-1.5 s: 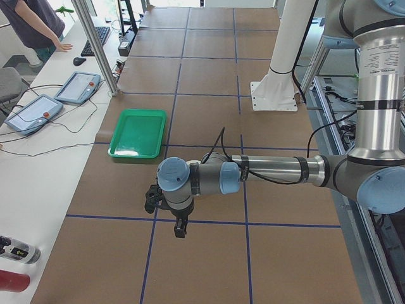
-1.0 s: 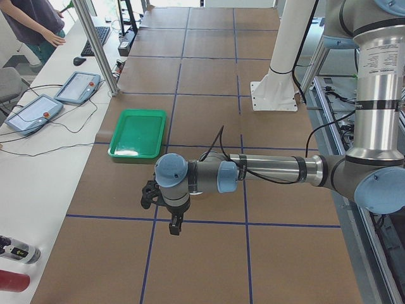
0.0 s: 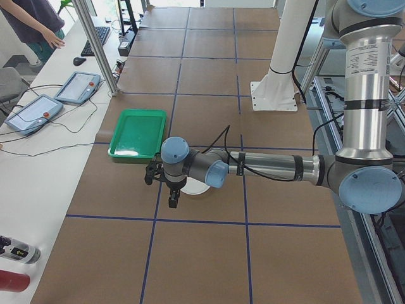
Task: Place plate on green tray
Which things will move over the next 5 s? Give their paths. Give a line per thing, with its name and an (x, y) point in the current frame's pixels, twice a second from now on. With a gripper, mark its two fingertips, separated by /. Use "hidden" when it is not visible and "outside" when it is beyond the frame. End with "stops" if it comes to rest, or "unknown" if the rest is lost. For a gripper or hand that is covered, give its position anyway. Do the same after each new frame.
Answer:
white plate with utensils: (194, 179) (194, 179) (194, 178) (194, 178) (194, 178) (194, 177) (197, 175) (197, 167) (189, 152) (168, 139) (152, 133)
robot's left gripper: (176, 203)/(180, 183) (184, 200)/(188, 182) (188, 200)/(192, 183) (189, 198)/(192, 186) (190, 198)/(192, 189) (190, 198)/(192, 191) (192, 194)/(192, 193) (196, 186)/(196, 185) (188, 174)/(188, 174) (163, 154)/(163, 153) (150, 145)/(150, 145)

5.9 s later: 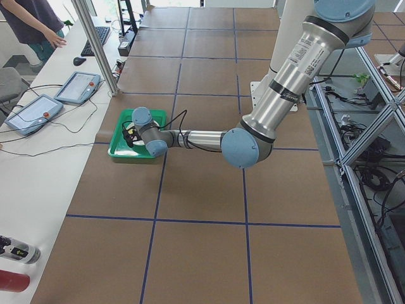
robot's left gripper: (149, 144)/(148, 143) (151, 149)/(146, 138) (151, 148)/(146, 133) (151, 148)/(150, 130) (148, 167)/(154, 150) (163, 205)/(172, 185) (179, 225)/(185, 202) (183, 227)/(187, 204) (182, 225)/(184, 202) stops

